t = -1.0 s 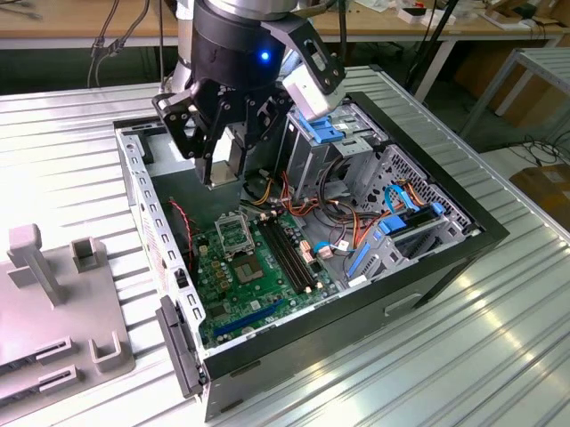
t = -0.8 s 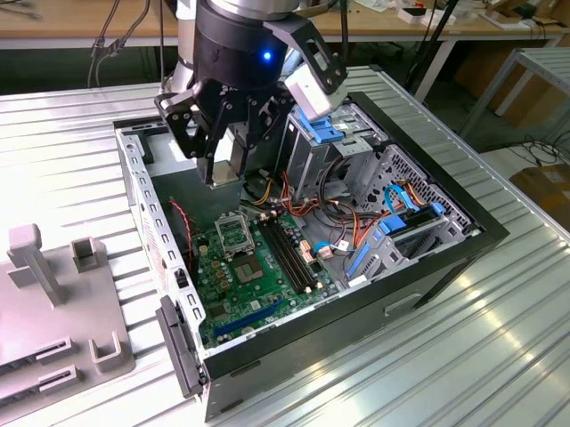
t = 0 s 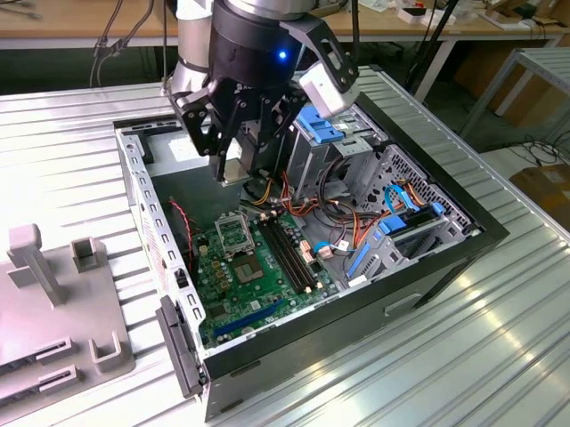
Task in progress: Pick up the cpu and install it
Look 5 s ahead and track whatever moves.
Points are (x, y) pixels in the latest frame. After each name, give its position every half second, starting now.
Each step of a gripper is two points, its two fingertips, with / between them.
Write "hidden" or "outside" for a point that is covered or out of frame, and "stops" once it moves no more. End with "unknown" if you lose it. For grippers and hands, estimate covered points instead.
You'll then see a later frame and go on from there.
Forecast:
square silver CPU chip: (232, 172) (235, 172) (238, 173) (240, 174) (243, 174) (244, 175) (245, 176) (246, 177) (250, 179) (256, 183) (257, 187)
gripper: (244, 168)/(217, 175) (247, 168)/(220, 175) (249, 169)/(222, 176) (251, 170)/(225, 177) (253, 170)/(227, 177) (254, 170)/(228, 177) (254, 170)/(228, 177) (257, 172)/(230, 179) (258, 176)/(232, 182) (267, 181)/(241, 186) (267, 184)/(242, 190)

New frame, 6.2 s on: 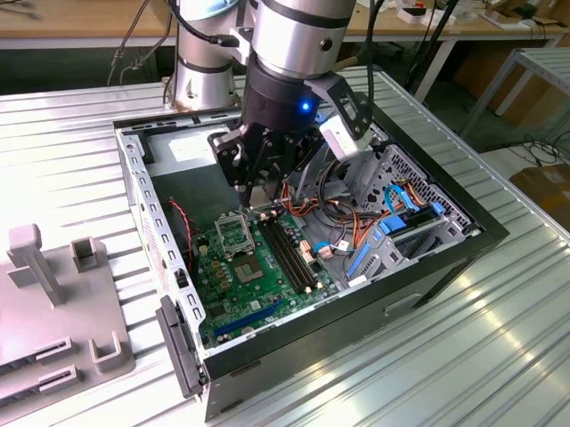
square silver CPU chip: (258, 197) (258, 203) (257, 208) (256, 213) (255, 217) (254, 219) (252, 223) (251, 228) (251, 234) (251, 239) (250, 244)
gripper: (269, 194)/(245, 200) (267, 200)/(244, 206) (266, 205)/(243, 211) (265, 209)/(242, 215) (265, 213)/(241, 219) (264, 216)/(241, 221) (263, 220)/(240, 226) (261, 226)/(239, 232) (262, 232)/(240, 238) (261, 237)/(240, 244) (260, 241)/(239, 247)

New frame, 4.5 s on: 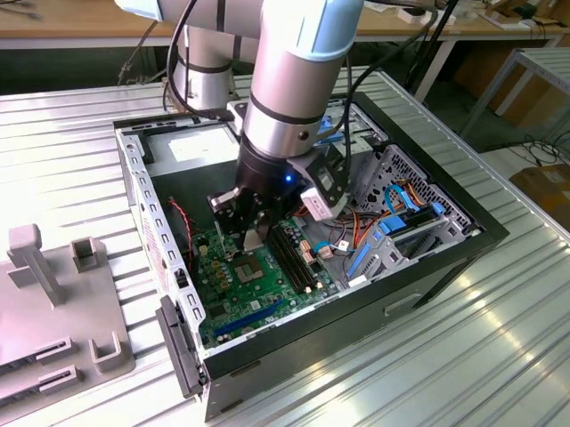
square silver CPU chip: (251, 239) (250, 244) (249, 249) (249, 254) (249, 260) (249, 264) stops
gripper: (261, 237)/(240, 244) (260, 241)/(239, 247) (260, 245)/(238, 251) (259, 258)/(239, 265) (259, 263)/(238, 269) stops

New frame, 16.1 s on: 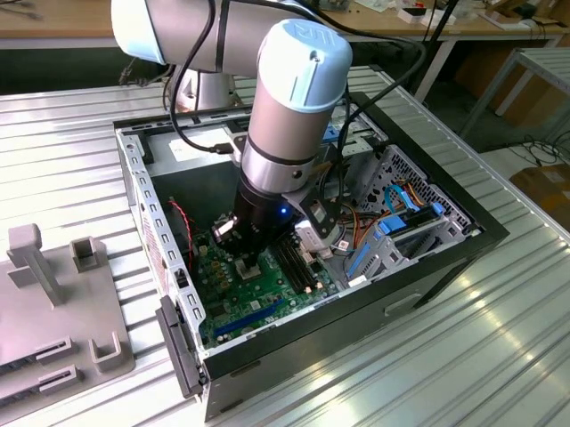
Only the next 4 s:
gripper: (249, 262)/(249, 262) (249, 262)/(249, 262) (249, 262)/(249, 262) (249, 262)/(249, 262) (252, 261)/(252, 261) (259, 258)/(259, 258) (261, 251)/(261, 251) (262, 244)/(262, 244) (263, 242)/(262, 243)

